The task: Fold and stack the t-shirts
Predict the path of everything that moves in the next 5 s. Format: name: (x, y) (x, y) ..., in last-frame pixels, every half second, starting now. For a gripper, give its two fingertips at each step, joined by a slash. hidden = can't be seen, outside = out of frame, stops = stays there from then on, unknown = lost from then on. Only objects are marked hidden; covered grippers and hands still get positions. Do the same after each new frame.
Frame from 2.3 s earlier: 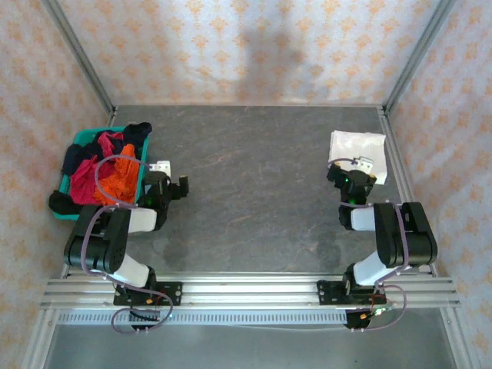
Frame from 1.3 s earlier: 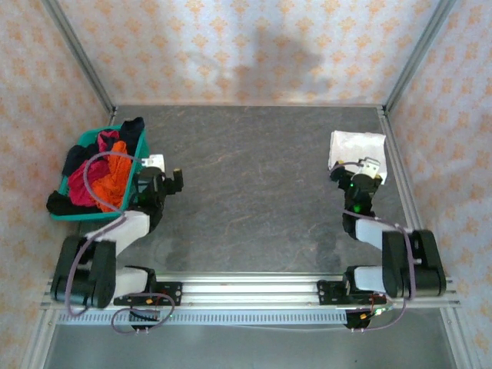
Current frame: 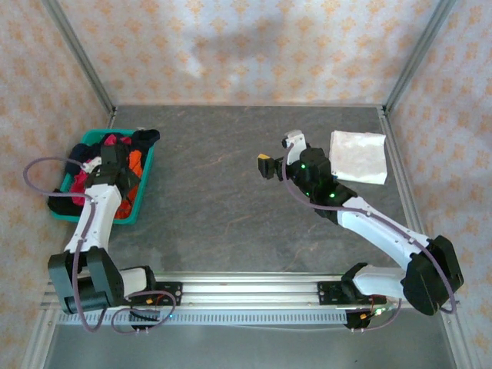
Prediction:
orange t-shirt: (124, 183) (122, 183) (126, 177) (156, 171) (209, 172) (215, 177) (221, 182) (245, 174) (278, 163) (291, 160) (291, 160)
robot's left gripper: (101, 200)/(125, 180) (122, 192)/(122, 192) (103, 139)/(103, 138) (158, 94)/(158, 94) (259, 108)/(262, 108) (241, 124)/(272, 125) (151, 174)/(181, 164) (134, 191)/(163, 176) (151, 185)/(179, 173) (203, 173)/(223, 164) (239, 170)/(248, 163)
robot's right gripper: (262, 155)/(289, 146) (262, 156)/(289, 147) (261, 158)/(287, 149) (260, 158)/(286, 150) (270, 161)/(297, 154) (281, 156)/(308, 154) (257, 153)/(277, 152) (280, 147)/(281, 147) (317, 110)/(317, 110) (313, 120)/(314, 120) (318, 126)/(319, 126)

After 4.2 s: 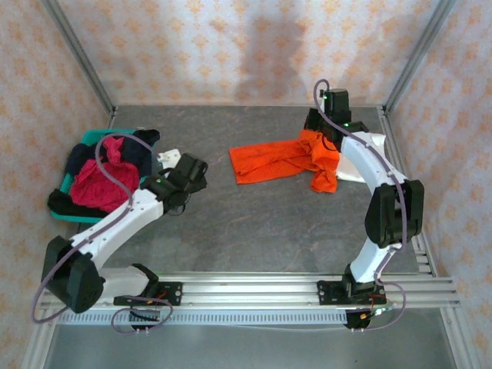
orange t-shirt: (291, 160) (291, 160) (291, 160) (285, 162) (275, 166) (255, 166) (246, 171) (250, 167) (254, 162) stops
robot's left gripper: (165, 184)/(194, 174) (225, 170)/(239, 161) (240, 172)/(248, 165) (237, 167)/(237, 167) (199, 145)/(199, 145) (151, 136)/(151, 136) (134, 136)/(134, 136) (160, 147)/(161, 147) (169, 146)/(169, 146) (169, 143)/(190, 128) (169, 172)/(180, 162)
robot's right gripper: (312, 117)/(313, 117) (316, 124)/(316, 124) (319, 126)/(320, 126) (323, 127)/(323, 127) (330, 125)/(330, 125) (333, 116)/(333, 116) (335, 124)/(336, 123) (314, 128)/(315, 128) (306, 121)/(306, 121) (293, 108)/(315, 113) (287, 138)/(310, 141)

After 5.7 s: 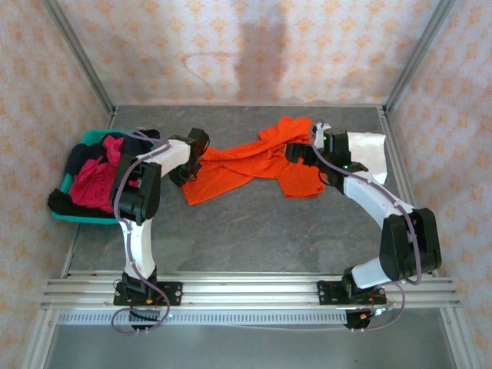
orange t-shirt: (256, 161) (255, 160) (253, 160) (251, 162) (246, 167) (246, 171) (257, 176) (267, 177) (251, 118) (248, 101) (239, 165)
robot's left gripper: (178, 181)/(184, 175) (180, 175)/(182, 173) (178, 176)/(180, 175) (183, 196)/(183, 195) (189, 225)/(189, 224) (183, 227)/(183, 227) (163, 184)/(163, 183) (162, 164)/(163, 164) (159, 81)/(159, 81) (134, 112)/(135, 112) (157, 211)/(157, 211)
robot's right gripper: (290, 148)/(313, 149) (290, 149)/(313, 150) (295, 157)/(320, 160) (309, 168)/(334, 175) (311, 187)/(324, 193) (321, 176)/(321, 176) (352, 142)/(352, 142) (335, 131)/(335, 131) (329, 54)/(329, 54) (337, 80)/(337, 80) (318, 192)/(318, 192)

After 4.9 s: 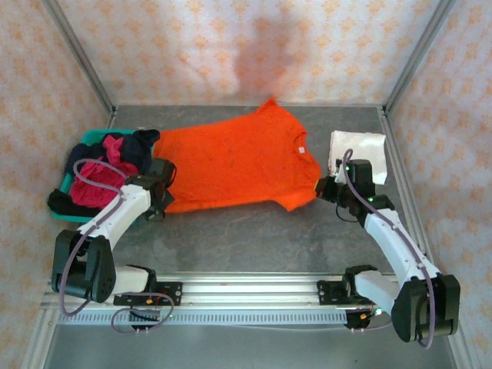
orange t-shirt: (238, 161) (240, 179) (240, 181) (240, 183) (242, 181) (247, 173) (250, 165) stops
robot's left gripper: (154, 206)/(155, 206) (160, 217)/(162, 216) (147, 229)/(158, 219) (151, 198)/(167, 187) (179, 181)/(187, 178) (190, 161)/(198, 158) (183, 158)/(204, 151) (162, 170)/(174, 161) (164, 189)/(170, 182) (169, 192)/(170, 191) (159, 206)/(160, 205)
robot's right gripper: (318, 185)/(318, 185) (318, 210)/(318, 210) (316, 224)/(325, 231) (304, 187)/(320, 193) (299, 178)/(306, 181) (307, 170)/(312, 173) (297, 155)/(310, 159) (280, 188)/(294, 189) (283, 187)/(297, 188) stops

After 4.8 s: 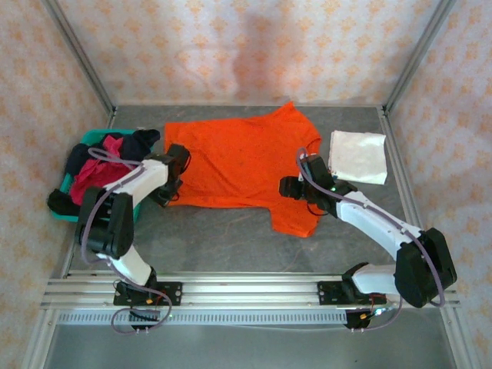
orange t-shirt: (248, 165) (246, 167) (244, 169) (244, 169) (242, 172) (241, 173) (245, 170) stops
robot's left gripper: (162, 197)/(163, 197) (155, 220)/(160, 214) (149, 221)/(166, 200) (148, 217)/(168, 197) (148, 216)/(169, 196) (169, 202)/(191, 186) (185, 193)/(200, 183) (190, 185)/(206, 175) (164, 198)/(184, 180) (154, 208)/(162, 196) (155, 206)/(161, 196)
robot's right gripper: (284, 186)/(298, 187) (284, 191)/(299, 192) (276, 218)/(286, 217) (271, 231)/(276, 230) (261, 238)/(266, 237) (295, 191)/(302, 193) (310, 181)/(314, 183) (313, 174)/(319, 176) (301, 182)/(314, 185) (298, 192)/(311, 196) (299, 193)/(312, 197)

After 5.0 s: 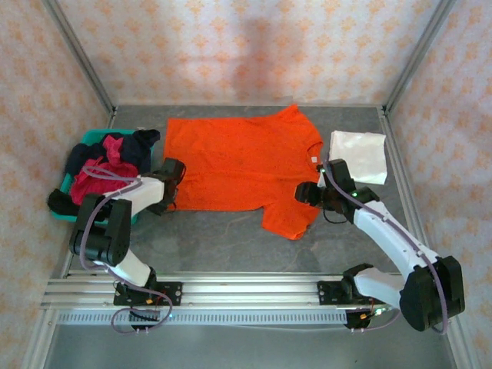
robot's left gripper: (155, 206)/(161, 196) (166, 201)/(174, 191) (168, 205)/(176, 195) (165, 210)/(174, 198) (165, 215)/(172, 203) (166, 213)/(166, 213) (166, 213)/(166, 213) (166, 213)/(166, 213) (166, 213)/(166, 213) (167, 210)/(168, 210) (169, 196)/(169, 196)
robot's right gripper: (299, 193)/(312, 196) (299, 192)/(312, 196) (295, 183)/(301, 185) (312, 186)/(317, 188) (312, 180)/(320, 184) (317, 174)/(327, 179) (306, 230)/(320, 235) (301, 236)/(308, 239) (305, 237)/(307, 239) (308, 241)/(308, 241) (306, 206)/(306, 206)

